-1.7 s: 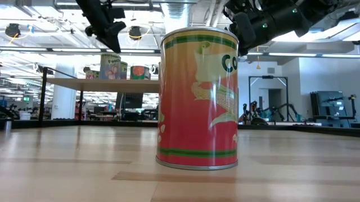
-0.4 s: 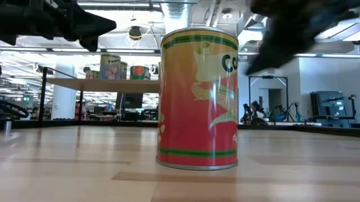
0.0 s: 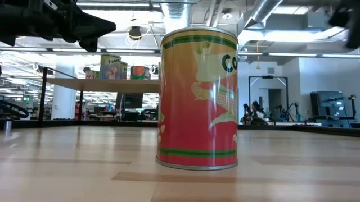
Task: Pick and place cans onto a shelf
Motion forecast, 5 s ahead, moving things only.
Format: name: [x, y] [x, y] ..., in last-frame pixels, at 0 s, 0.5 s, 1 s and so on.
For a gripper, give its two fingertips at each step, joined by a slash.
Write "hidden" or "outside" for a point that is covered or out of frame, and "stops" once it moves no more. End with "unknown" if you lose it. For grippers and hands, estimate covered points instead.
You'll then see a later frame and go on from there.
red and yellow corn can: [198, 99] [198, 99] [198, 99] [195, 101] [186, 104] [176, 108] [167, 111] [167, 111] [167, 111] [167, 111] [166, 100]
robot's right gripper: [351, 46]/[350, 47] [280, 7]/[263, 26] [245, 35]/[220, 42] [228, 46]/[220, 48] [178, 69]/[178, 70] [164, 81]/[164, 81] [166, 78]/[166, 78] [172, 86]/[171, 85] [173, 89]/[172, 88] [172, 91]/[172, 90] [171, 88]/[171, 88]

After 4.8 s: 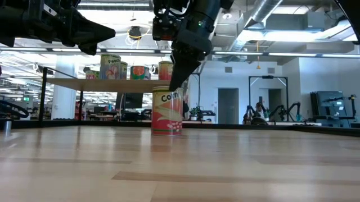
red and yellow corn can: [167, 111] [164, 82] [161, 53] [163, 52] [166, 58] [168, 64] [168, 66] stops
robot's right gripper: [172, 91]/[171, 91] [163, 55]/[163, 55] [162, 23]/[162, 23] [168, 36]/[168, 36] [170, 45]/[170, 45] [171, 51]/[171, 51] [168, 49]/[168, 49] [177, 51]/[177, 51] [171, 67]/[171, 67] [175, 58]/[175, 58] [167, 51]/[167, 51]

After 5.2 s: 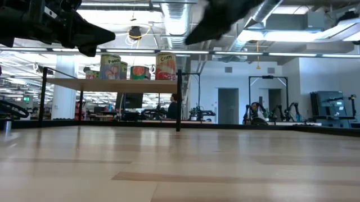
teal and white carrots can: hidden hidden hidden hidden hidden hidden [131, 117] [120, 119] [114, 120] [114, 120] [111, 113]
robot's left gripper: [114, 36]/[114, 36] [114, 37]/[114, 37] [114, 38]/[114, 38] [113, 44]/[113, 44] [112, 44]/[112, 44] [112, 44]/[112, 44] [112, 48]/[112, 48] [111, 50]/[111, 50] [110, 54]/[110, 54] [107, 54]/[107, 54] [105, 77]/[104, 77]
robot's right gripper: [183, 41]/[183, 41] [263, 36]/[263, 36] outside outside outside [213, 84]/[213, 84] [130, 107]/[130, 106] [116, 109]/[117, 107] [125, 83]/[126, 82] [150, 59]/[150, 59] [196, 70]/[197, 70]

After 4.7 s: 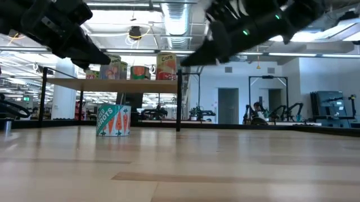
teal and white carrots can: [114, 120] [109, 108] [105, 97] [100, 86] [93, 79] [86, 73] [81, 68] [84, 71] stops
robot's left gripper: [109, 61]/[109, 61] [106, 83]/[104, 83] [111, 110]/[107, 112] [103, 69]/[103, 69] [78, 44]/[78, 44] [88, 52]/[88, 52] [88, 64]/[88, 64] [92, 66]/[92, 66] [93, 65]/[94, 65] [89, 47]/[90, 47] [94, 20]/[94, 20]
robot's right gripper: [179, 62]/[179, 62] [196, 71]/[197, 71] [196, 70]/[196, 70] [195, 69]/[196, 69] [195, 69]/[195, 69] [195, 68]/[195, 69] [195, 68]/[195, 68] [195, 68]/[195, 68] [195, 68]/[195, 68] [195, 68]/[195, 68] [193, 63]/[193, 63]

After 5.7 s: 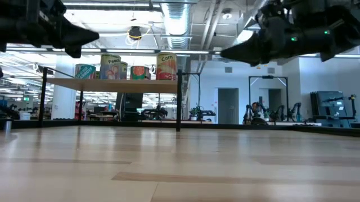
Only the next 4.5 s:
robot's left gripper: [99, 35]/[99, 35] [101, 53]/[101, 53] [100, 56]/[100, 56] [100, 57]/[100, 57] [100, 57]/[100, 57] [100, 60]/[100, 60] stops
robot's right gripper: [219, 52]/[219, 52] [249, 61]/[249, 61] [263, 75]/[263, 75] [269, 66]/[269, 66] [274, 59]/[274, 59] [273, 67]/[272, 68] stops

